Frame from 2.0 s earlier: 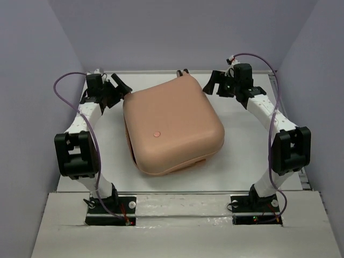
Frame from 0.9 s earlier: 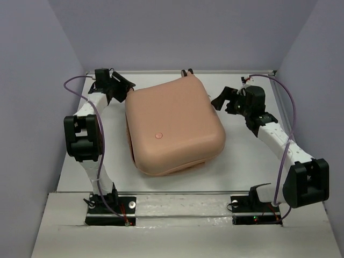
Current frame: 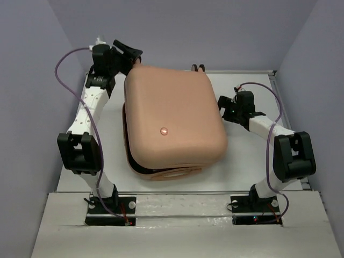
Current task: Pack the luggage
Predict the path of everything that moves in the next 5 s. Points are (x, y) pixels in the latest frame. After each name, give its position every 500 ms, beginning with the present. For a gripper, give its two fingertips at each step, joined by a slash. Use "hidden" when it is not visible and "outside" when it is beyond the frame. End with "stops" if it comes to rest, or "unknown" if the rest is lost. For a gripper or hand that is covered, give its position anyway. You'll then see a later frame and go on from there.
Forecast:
pink hard-shell suitcase: (173, 120) (170, 125) (168, 129) (167, 131) (167, 131) (168, 128) (172, 118) (175, 113) stops
robot's left gripper: (136, 61)/(142, 50) (129, 70)/(133, 59) (121, 67)/(121, 67) (93, 67)/(103, 54) (110, 144)/(120, 132) (117, 138)/(124, 127) (124, 119)/(130, 108) (132, 120)/(133, 120) (155, 146)/(155, 146) (200, 158)/(201, 159) (187, 173)/(192, 175)
robot's right gripper: (210, 113)/(224, 117) (207, 117)/(220, 120) (208, 122)/(221, 125) (217, 119)/(222, 119) (222, 142)/(222, 142) (208, 154)/(208, 154) (209, 147)/(209, 147) (215, 139)/(215, 139) (216, 136)/(220, 136) (215, 138)/(219, 138) (213, 139)/(218, 138)

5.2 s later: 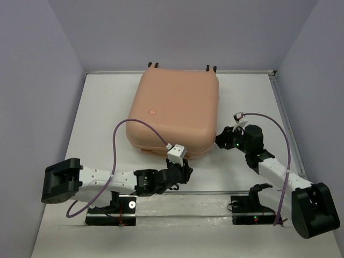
pink hard-shell suitcase: (175, 113) (175, 113) (173, 112) (173, 111) (175, 106) stops
robot's left gripper: (188, 167)/(193, 169) (186, 162)/(191, 164) (184, 154)/(189, 155) (180, 150)/(185, 152) (177, 144)/(183, 145) (160, 152)/(169, 151) (162, 151)/(173, 151) (164, 146)/(175, 146) (166, 144)/(176, 144) (168, 143)/(178, 144) (170, 141)/(180, 143)
robot's right gripper: (212, 138)/(217, 136) (210, 137)/(211, 137) (208, 144)/(208, 144) (200, 157)/(200, 157) (190, 195)/(190, 195) (208, 156)/(215, 156) (211, 139)/(217, 138) (207, 143)/(212, 141) (204, 143)/(209, 140) (205, 142)/(205, 142) (197, 154)/(197, 154)

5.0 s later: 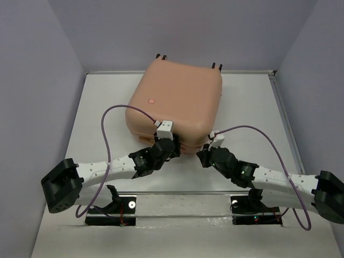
pink hard-shell suitcase: (175, 106) (173, 98) (174, 102) (174, 104) (175, 105) (173, 107) (168, 110) (169, 110) (169, 110) (169, 110) (166, 107)
robot's left gripper: (170, 141)/(180, 143) (166, 138)/(177, 139) (113, 81)/(127, 74) (115, 96)/(125, 89) (127, 116)/(133, 108) (131, 141)/(139, 133) (128, 142)/(138, 136) (130, 136)/(139, 132) (138, 136)/(144, 135) (138, 145)/(149, 143) (137, 146)/(148, 144)
robot's right gripper: (196, 154)/(196, 154) (176, 148)/(176, 148) (186, 159)/(191, 157) (214, 142)/(214, 142) (214, 110)/(214, 110) (205, 90)/(207, 90) (214, 79)/(219, 80) (225, 130)/(225, 130) (218, 129)/(222, 128) (215, 125)/(221, 123) (213, 121)/(216, 120)

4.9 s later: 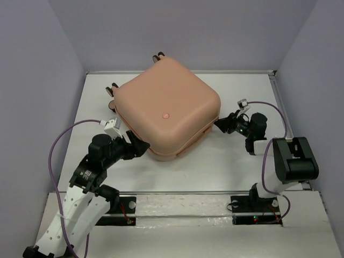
pink hard-shell suitcase: (167, 108) (162, 106) (161, 105) (160, 104) (159, 103) (159, 103) (158, 102) (153, 104) (155, 105) (159, 103) (160, 103)
robot's left gripper: (138, 146)/(149, 145) (139, 124)/(150, 123) (174, 158)/(186, 162) (169, 150)/(182, 151) (160, 147)/(172, 148) (142, 152)/(154, 150) (143, 147)/(158, 144) (142, 144)/(157, 141) (147, 144)/(158, 142) (158, 147)/(169, 146) (151, 147)/(162, 144)
robot's right gripper: (214, 121)/(217, 119) (202, 124)/(206, 122) (210, 127)/(214, 126) (211, 122)/(215, 120) (208, 118)/(212, 114) (208, 118)/(208, 117) (207, 119)/(207, 119) (187, 136)/(187, 136) (194, 139)/(194, 139) (183, 148)/(183, 148) (185, 146)/(185, 146)

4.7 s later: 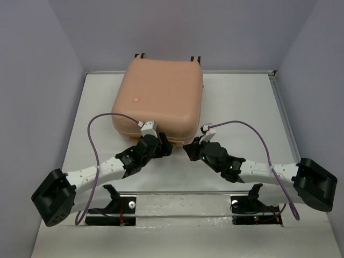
pink hard-shell suitcase: (160, 103) (160, 103) (160, 104) (162, 103) (165, 105) (165, 106) (164, 106) stops
robot's left gripper: (160, 146)/(172, 145) (145, 152)/(154, 146) (143, 146)/(148, 140) (148, 142)/(150, 139) (154, 146)/(156, 143) (153, 148)/(155, 145) (152, 148)/(155, 145) (153, 148)/(155, 145) (153, 148)/(156, 146) (154, 149)/(156, 146) (157, 151)/(159, 149)
robot's right gripper: (184, 146)/(184, 146) (185, 146)/(185, 146) (186, 147)/(186, 147) (185, 147)/(185, 147) (159, 159)/(159, 159) (191, 154)/(201, 152) (189, 150)/(198, 146) (186, 148)/(190, 146) (185, 147)/(189, 145) (189, 144)/(189, 144) (202, 144)/(202, 144)

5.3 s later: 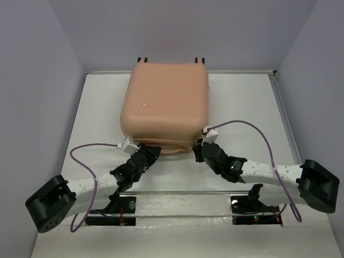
pink hard-shell suitcase: (166, 108) (170, 107) (173, 108) (174, 109) (174, 109) (174, 109) (172, 107) (169, 105) (167, 104) stops
robot's left gripper: (157, 150)/(160, 147) (160, 148)/(164, 146) (160, 151)/(170, 147) (136, 135)/(148, 131) (108, 99)/(110, 98) (118, 111)/(120, 110) (133, 135)/(134, 134) (159, 150)/(161, 150) (160, 148)/(161, 148) (157, 145)/(159, 144) (157, 144)/(159, 144)
robot's right gripper: (192, 148)/(192, 148) (173, 150)/(173, 150) (173, 152)/(173, 152) (185, 160)/(185, 160) (215, 142)/(215, 142) (231, 106)/(231, 106) (211, 85)/(211, 85) (191, 65)/(196, 66) (182, 67)/(193, 67) (214, 127)/(215, 127) (207, 139)/(213, 136)

